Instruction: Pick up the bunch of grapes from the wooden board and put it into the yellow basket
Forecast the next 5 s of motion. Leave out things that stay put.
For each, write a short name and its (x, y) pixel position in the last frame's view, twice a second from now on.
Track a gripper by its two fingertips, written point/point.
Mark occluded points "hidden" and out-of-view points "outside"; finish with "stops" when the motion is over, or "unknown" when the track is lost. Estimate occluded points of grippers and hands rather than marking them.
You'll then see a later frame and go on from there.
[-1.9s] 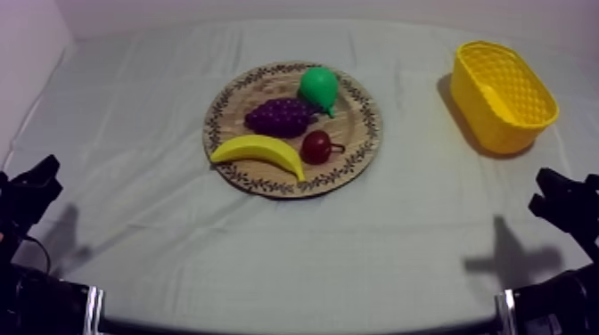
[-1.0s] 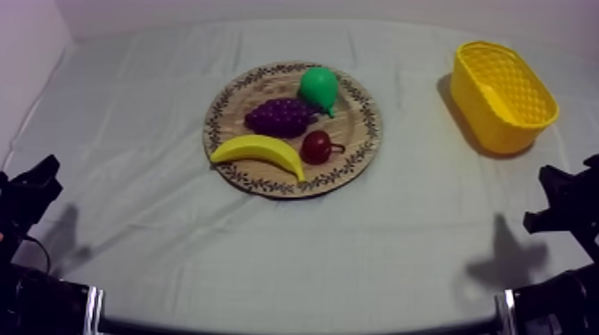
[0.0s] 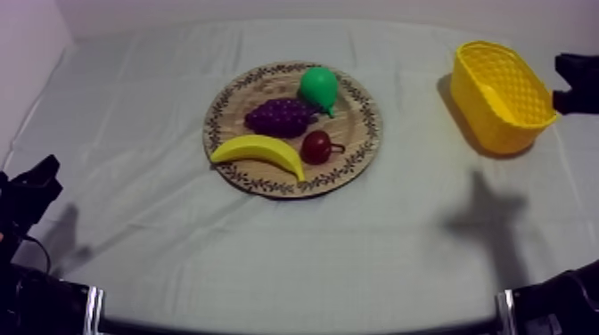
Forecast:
robot's right gripper: (563, 68)/(563, 68) (540, 21)/(541, 21) outside outside outside outside outside outside (279, 4)/(279, 3) (280, 39)/outside (273, 65)/(294, 2)

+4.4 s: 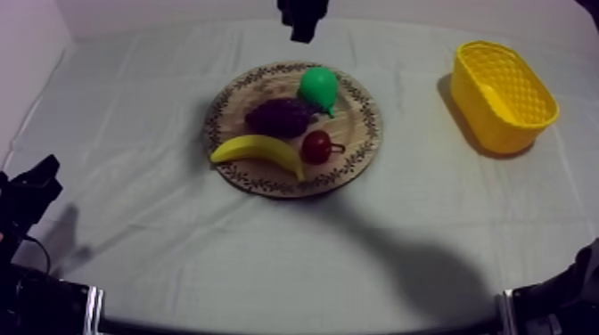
purple bunch of grapes: (282, 117) (282, 117) (282, 117) (282, 117) (282, 117) (282, 116) (282, 115) (291, 89) (345, 46) (456, 27) (541, 35)
robot's right gripper: (279, 25)/outside (274, 60)/outside (272, 102)/(290, 43) (270, 132)/(287, 80) (269, 134)/(285, 85) (269, 142)/(285, 94) (273, 136)/(284, 102) (279, 118)/(292, 84) (320, 67)/(345, 35) (426, 44)/(464, 25) (516, 38)/(555, 35)

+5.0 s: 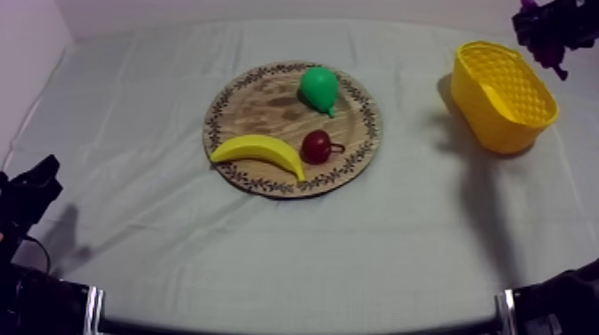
purple bunch of grapes: (541, 35) (530, 48) (519, 61) (508, 75) (495, 98) stops
robot's right gripper: (516, 38)/(555, 35) (508, 48)/(545, 49) (493, 63)/(528, 63) (485, 77)/(518, 75) (486, 76)/(533, 75) (505, 77)/(548, 77) (533, 118)/(545, 117) (541, 175)/(542, 175) (550, 183)/(551, 183) (548, 181)/(549, 180) (546, 178)/(547, 178)

